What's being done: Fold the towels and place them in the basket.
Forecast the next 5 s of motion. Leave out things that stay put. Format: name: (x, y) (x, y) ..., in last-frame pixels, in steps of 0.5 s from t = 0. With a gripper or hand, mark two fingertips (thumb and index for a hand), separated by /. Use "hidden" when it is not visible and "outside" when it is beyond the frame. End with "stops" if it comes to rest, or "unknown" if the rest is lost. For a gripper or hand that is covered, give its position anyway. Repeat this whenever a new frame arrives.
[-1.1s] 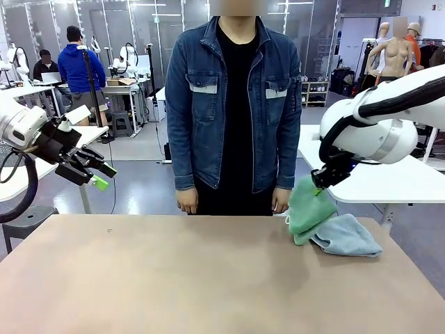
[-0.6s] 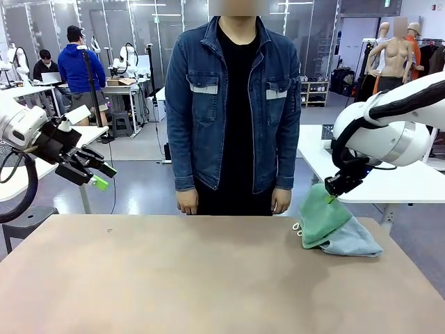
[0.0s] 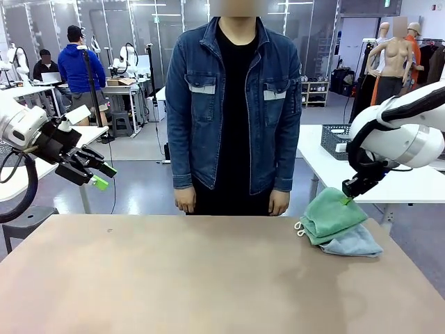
green towel: (332, 216) (335, 219) (337, 222) (338, 224) (338, 224) (338, 224) (338, 224) (338, 224) (338, 224) (338, 225) (335, 209)
light blue towel: (346, 237) (346, 237) (346, 237) (346, 237) (346, 237) (346, 237) (346, 237) (346, 237) (346, 237) (346, 237) (342, 218)
hand on the left: (194, 207)/(191, 212) (195, 207)/(192, 212) (196, 206)/(193, 212) (197, 206)/(193, 211) (197, 205)/(194, 211) (199, 205)/(196, 211) (203, 205)/(200, 210) (214, 206)/(212, 212) (228, 208)/(225, 214) (221, 205)/(218, 211) (219, 206)/(216, 211)
hand on the right: (270, 212)/(274, 215) (270, 212)/(274, 215) (270, 212)/(275, 215) (271, 212)/(275, 215) (271, 212)/(276, 216) (273, 212)/(278, 216) (277, 213)/(282, 216) (288, 213)/(292, 216) (303, 213)/(310, 216) (329, 221)/(346, 222) (340, 208)/(358, 208)
robot's right gripper: (346, 203)/(345, 203) (351, 209)/(350, 209) (360, 220)/(353, 222) (372, 210)/(357, 212) (400, 183)/(383, 183) (419, 162)/(399, 159) stops

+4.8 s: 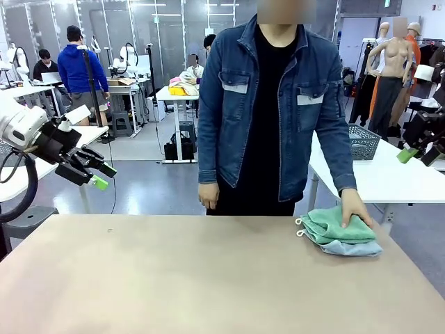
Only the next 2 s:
green towel: (338, 225) (331, 185) (325, 144) (333, 136) (345, 136)
light blue towel: (346, 237) (338, 190) (330, 144) hidden hidden
hand on the left: (216, 203)/(213, 209) (223, 210)/(220, 215) (230, 216)/(226, 221) (246, 207)/(240, 212) (263, 194)/(256, 199)
hand on the right: (344, 226)/(368, 225) (333, 181)/(344, 182) (323, 136)/(320, 139) (329, 130)/(327, 131) (341, 132)/(342, 131)

